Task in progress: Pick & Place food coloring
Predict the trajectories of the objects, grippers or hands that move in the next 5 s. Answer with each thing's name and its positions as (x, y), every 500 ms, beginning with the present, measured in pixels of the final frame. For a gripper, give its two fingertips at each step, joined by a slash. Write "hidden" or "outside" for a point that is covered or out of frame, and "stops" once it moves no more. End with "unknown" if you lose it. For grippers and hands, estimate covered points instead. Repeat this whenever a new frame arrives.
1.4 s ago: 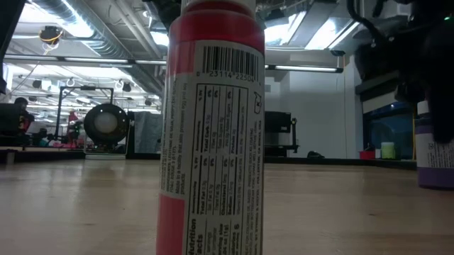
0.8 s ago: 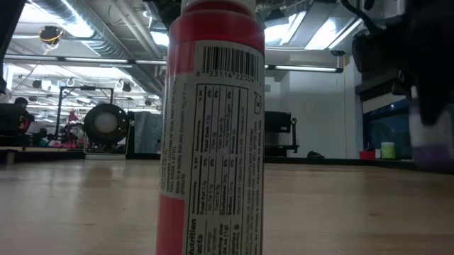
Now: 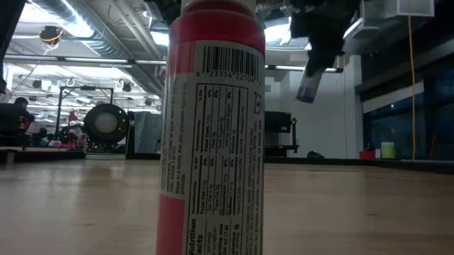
right gripper: (308, 77)/(316, 75) (277, 88)/(285, 87) (247, 99)/(255, 98) (216, 110)/(225, 110) (215, 120)/(223, 120) (214, 125)/(223, 125) (214, 128)/(223, 128) (214, 132)/(223, 132) (212, 132)/(225, 132) (211, 128)/(227, 128) (212, 111)/(229, 111)

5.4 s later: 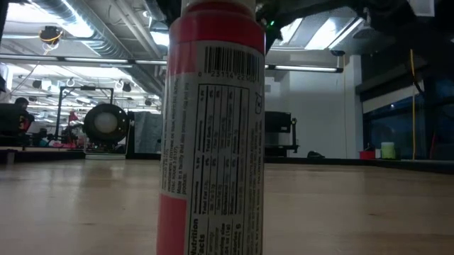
left gripper: outside outside outside outside outside (220, 74)/(238, 74) (220, 83)/(237, 83) (221, 98)/(236, 98) (221, 113)/(236, 113) outside outside
right gripper: (214, 96)/(232, 96) (219, 76)/(245, 76) outside outside outside outside outside outside outside outside outside

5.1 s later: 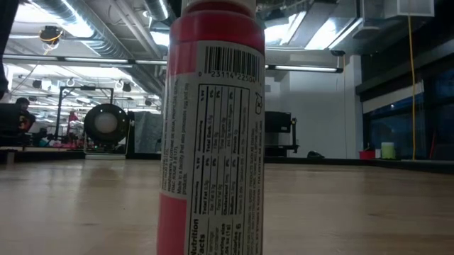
left gripper: outside (209, 57)/(222, 57) (211, 81)/(222, 81) (211, 99)/(222, 99) (211, 115)/(222, 115) (211, 125)/(221, 125) (210, 127)/(222, 127) (207, 123)/(225, 123) (207, 90)/(226, 90) (207, 50)/(227, 50) outside

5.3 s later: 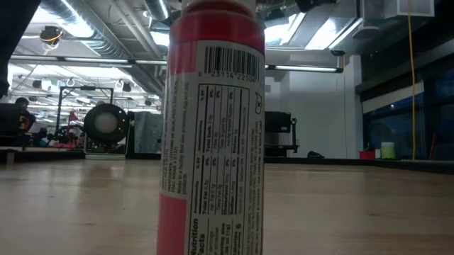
red food coloring bottle: (214, 127) (214, 127) (214, 127) (214, 127) (207, 125) (200, 125) (200, 124) (206, 117) (230, 86) (242, 47) (240, 46)
right gripper: outside outside (202, 14)/(238, 39) (189, 19)/(238, 43) (166, 32)/(235, 51) (156, 44)/(234, 58) (181, 25)/(251, 62) (212, 12)/(253, 58) (226, 16)/(247, 38) (232, 14)/(246, 24) (233, 30)/(245, 36)

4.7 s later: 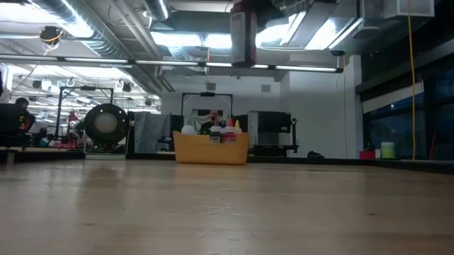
red food coloring bottle: (243, 30) (238, 56) (233, 104) (232, 115) (231, 126) (229, 136) (229, 139) stops
right gripper: (232, 12)/(248, 20) (234, 43)/(243, 47) (226, 97)/(234, 95) (224, 108)/(233, 106) (223, 119)/(232, 118) (222, 129)/(232, 127) (221, 130)/(237, 130) (237, 101)/(245, 97) (298, 57)/(278, 44) (345, 32)/(315, 18) (368, 21)/(343, 9)

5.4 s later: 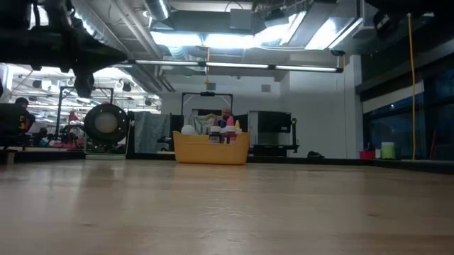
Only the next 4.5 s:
left gripper: (85, 97)/(128, 57) (91, 92)/(122, 62) (93, 91)/(121, 70) stops
right gripper: (387, 13)/(366, 1) (396, 11)/(377, 1) outside outside (387, 48)/(375, 35) (379, 71)/(370, 59) stops

